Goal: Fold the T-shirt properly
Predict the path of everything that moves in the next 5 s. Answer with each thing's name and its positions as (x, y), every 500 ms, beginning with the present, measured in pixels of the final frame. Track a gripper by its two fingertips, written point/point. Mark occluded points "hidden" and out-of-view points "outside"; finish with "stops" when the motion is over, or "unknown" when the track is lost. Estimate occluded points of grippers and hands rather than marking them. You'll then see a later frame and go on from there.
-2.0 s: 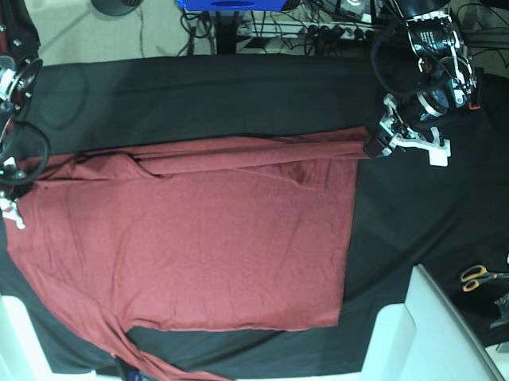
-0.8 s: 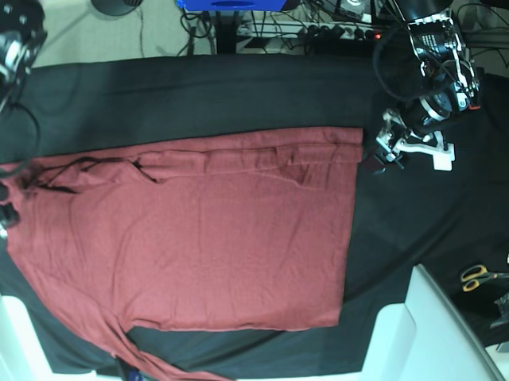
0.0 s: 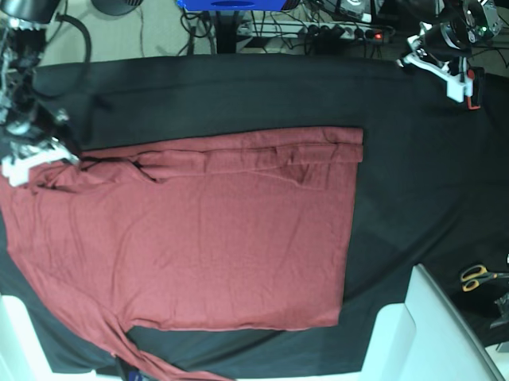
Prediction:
robot's left gripper: (406, 71)/(406, 71) (395, 69)/(395, 69) (396, 69)/(395, 69) (396, 71)/(396, 71) (395, 71)/(395, 72) (396, 72)/(396, 72) (409, 77)/(388, 84) (395, 80)/(368, 83) (394, 75)/(367, 80) (386, 86)/(360, 92) (370, 114)/(349, 124)
robot's right gripper: (75, 165)/(75, 164) (88, 158)/(88, 157) (91, 176)/(91, 176) (84, 199)/(84, 198) (95, 239)/(95, 239) (27, 182)/(27, 182) (10, 166)/(2, 140) outside (7, 195)/(4, 173) (11, 181)/(10, 180) (11, 179)/(10, 178)

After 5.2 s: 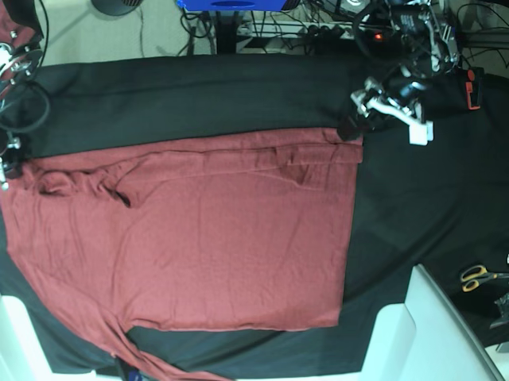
red long-sleeved T-shirt: (188, 240) (188, 240) (188, 240) (188, 230) (189, 210) (189, 192) (189, 186) (189, 181) stops
robot's left gripper: (365, 126)/(344, 136) (353, 141)/(335, 154) (339, 136)/(339, 136) (350, 113)/(349, 113) (362, 95)/(361, 95) (369, 78)/(368, 78) (374, 73)/(373, 73) (374, 69)/(373, 69) (374, 65)/(373, 65) (385, 64)/(363, 67) (439, 53)/(412, 68)
robot's right gripper: (11, 179)/(10, 178) (9, 179)/(9, 178) (10, 179)/(10, 178) outside outside outside (3, 103)/(2, 102) (3, 100)/(3, 99) (3, 100)/(3, 99) (8, 111)/(0, 92) outside

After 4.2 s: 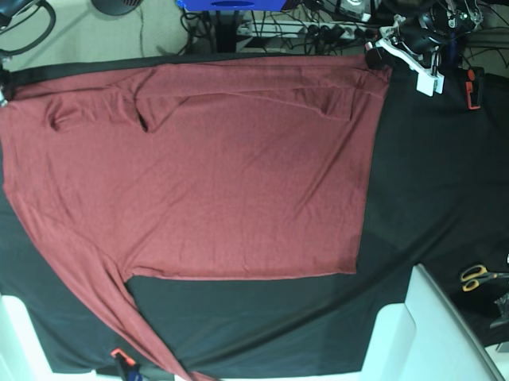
robot's left gripper: (374, 66)/(373, 66) (403, 59)/(372, 68) (456, 69)/(426, 81) (463, 109)/(427, 113) (463, 108)/(427, 112) (463, 109)/(426, 112) (462, 109)/(426, 113) (446, 115)/(409, 116) (447, 114)/(410, 115) (450, 116)/(413, 116) (449, 120)/(412, 121)
robot's right gripper: (5, 104)/(1, 95) (2, 108)/outside outside (2, 238)/outside (17, 206)/outside (13, 202)/(11, 201) (6, 187)/(4, 186) (15, 159)/(14, 158) (20, 214)/outside (51, 220)/(28, 216) (55, 220)/(31, 217)

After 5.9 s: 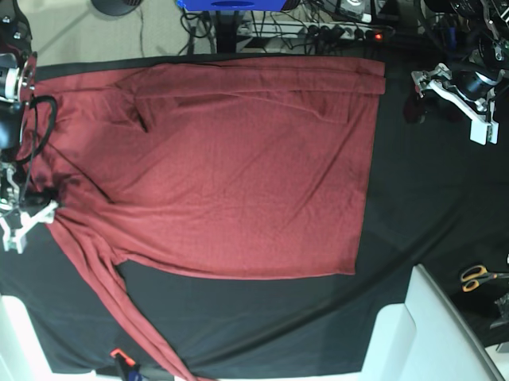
red long-sleeved T-shirt: (197, 176) (197, 176) (197, 176) (196, 176) (196, 176) (196, 176) (196, 176) (198, 171) (199, 162) stops
robot's left gripper: (449, 119)/(412, 120) (449, 119)/(412, 120) (448, 119)/(411, 120) (441, 127)/(404, 127) (428, 163)/(390, 165) (383, 208)/(350, 217) (354, 208)/(336, 212) (361, 186)/(360, 186) (374, 160)/(373, 160) (410, 175)/(369, 176) (405, 210)/(369, 222)
robot's right gripper: (49, 219)/(25, 214) (47, 223)/(23, 218) (37, 219)/(35, 219) stops

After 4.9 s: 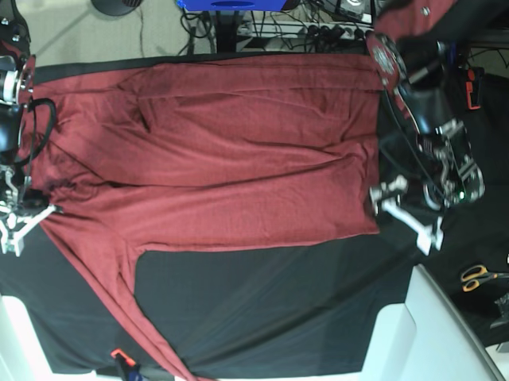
red long-sleeved T-shirt: (198, 163) (198, 163) (197, 163) (197, 165) (198, 168) (198, 170) (197, 170) (196, 171) (194, 164) (192, 157) (188, 151)
robot's left gripper: (407, 205)/(370, 216) (389, 225)/(356, 243) (366, 232)/(362, 234) (358, 258)/(358, 258) (374, 281)/(373, 282) (370, 259)/(369, 260) (367, 263)/(366, 263) (363, 265)/(362, 265) (360, 227)/(359, 228) (368, 213)/(367, 213) (365, 179)/(364, 179)
robot's right gripper: (35, 220)/(35, 220) (35, 220)/(34, 220) (35, 220)/(35, 220) (33, 230)/(33, 230) (28, 252)/(27, 252) (30, 251)/(29, 251) (28, 259)/(27, 259) (21, 265)/(21, 265) (24, 249)/(23, 249) (23, 234)/(22, 234) (10, 223)/(10, 223)

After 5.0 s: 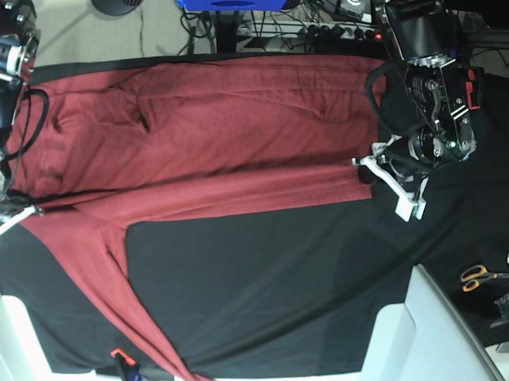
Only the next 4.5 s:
robot's left gripper: (365, 179)/(364, 179) (372, 172)/(371, 172) (373, 158)/(372, 158) stops
robot's right gripper: (10, 223)/(10, 223) (5, 201)/(5, 200) (7, 181)/(7, 181) (27, 188)/(10, 179) (41, 196)/(27, 188) (42, 191)/(29, 183) (42, 192)/(29, 184) (40, 185)/(27, 177) (34, 183)/(34, 183) (25, 191)/(25, 190)

